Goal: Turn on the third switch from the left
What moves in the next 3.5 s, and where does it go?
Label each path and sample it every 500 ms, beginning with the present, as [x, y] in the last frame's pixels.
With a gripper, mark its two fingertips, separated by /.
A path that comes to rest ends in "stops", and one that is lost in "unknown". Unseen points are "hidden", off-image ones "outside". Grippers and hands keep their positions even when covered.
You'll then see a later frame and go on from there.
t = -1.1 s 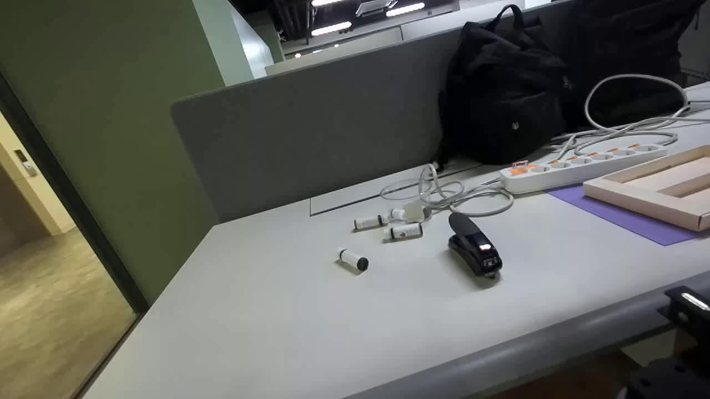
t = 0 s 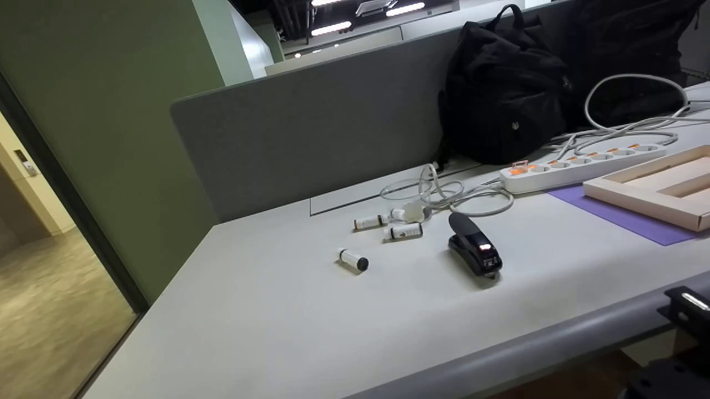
black robot gripper: outside outside [562, 100]/[567, 97] [555, 119]/[560, 116] [548, 138]/[552, 136] [547, 149]/[552, 148] [552, 156]/[557, 155] [557, 162]/[562, 161]

